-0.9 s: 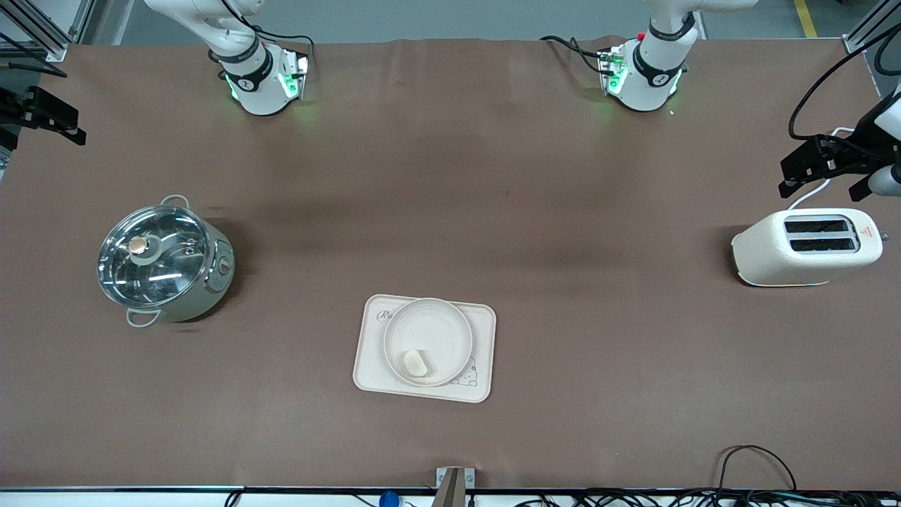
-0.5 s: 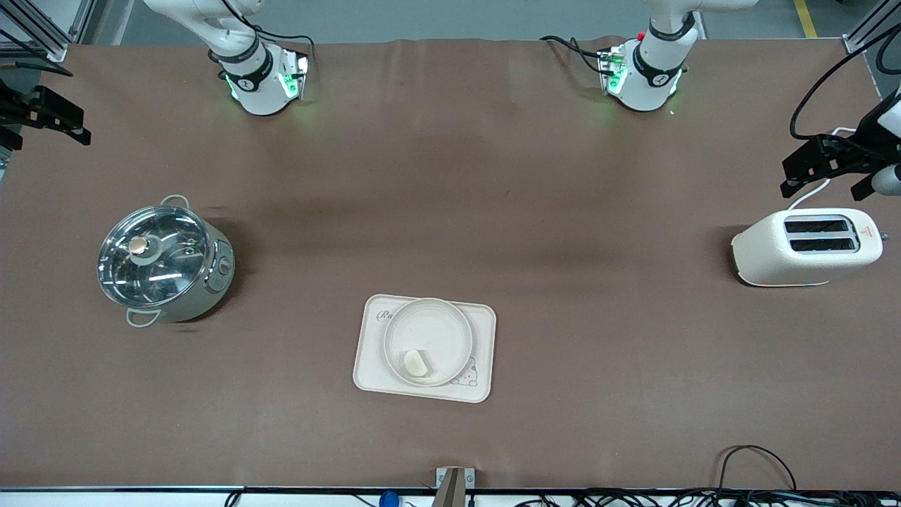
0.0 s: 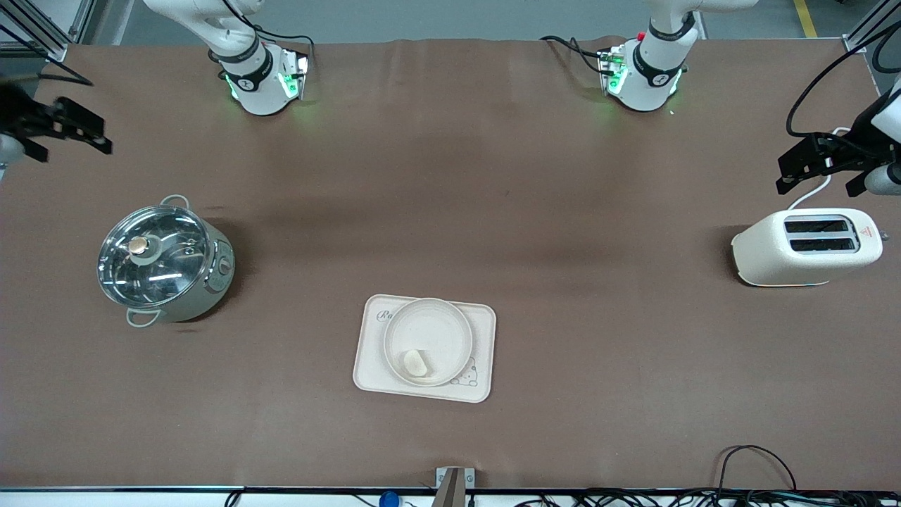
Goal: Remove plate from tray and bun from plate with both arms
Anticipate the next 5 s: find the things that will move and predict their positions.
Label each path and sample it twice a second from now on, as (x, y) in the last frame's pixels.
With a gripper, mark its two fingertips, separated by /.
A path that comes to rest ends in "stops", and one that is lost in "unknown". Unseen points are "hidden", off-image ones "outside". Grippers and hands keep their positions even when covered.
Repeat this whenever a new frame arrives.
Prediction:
round white plate: (428, 342) (428, 342) (428, 342) (428, 342) (428, 342) (428, 342) (429, 331) (426, 295) (433, 255) (439, 237) (439, 237)
small pale bun: (415, 363) (415, 363) (415, 363) (415, 363) (415, 363) (416, 363) (416, 353) (415, 317) (423, 276) (430, 257) (431, 257)
robot's left gripper: (782, 189)/(847, 191) (782, 188)/(846, 190) (781, 188)/(845, 190) (780, 189)/(844, 191) (780, 189)/(844, 191) (780, 189)/(844, 191) (779, 189)/(844, 191) (780, 189)/(844, 191) (778, 185)/(841, 187) (777, 184)/(841, 186) (760, 183)/(821, 183)
robot's right gripper: (54, 159)/(113, 151) (189, 225)/(234, 213) (292, 268)/(331, 258) (352, 303)/(386, 299) (360, 331)/(393, 329) (377, 340)/(395, 339) (388, 343)/(389, 343) (382, 322)/(383, 322) (392, 252)/(393, 252) (400, 241)/(401, 241) (400, 241)/(403, 241)

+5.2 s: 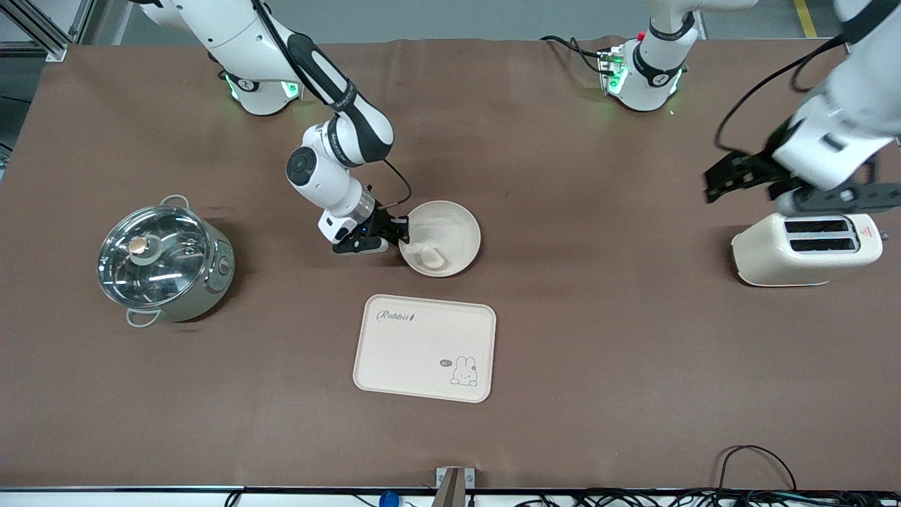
small pale bun: (431, 258) (431, 258) hidden hidden hidden hidden hidden hidden hidden (650, 327) (650, 327)
robot's left gripper: (711, 197)/(768, 194) (529, 248)/(574, 236) (440, 254)/(477, 240) (418, 259)/(449, 245) (425, 265)/(444, 255) (432, 262)/(434, 261) (501, 271)/(504, 271) (610, 313)/(612, 313) (601, 311)/(621, 313) (626, 318)/(669, 323) (686, 292)/(742, 296)
robot's right gripper: (396, 242)/(407, 241) (378, 231)/(409, 227) (242, 206)/(281, 203) (78, 174)/(131, 174) (4, 146)/(67, 147) (6, 151)/(70, 151) (1, 150)/(65, 151) (2, 151)/(65, 152) (5, 149)/(69, 150) stops

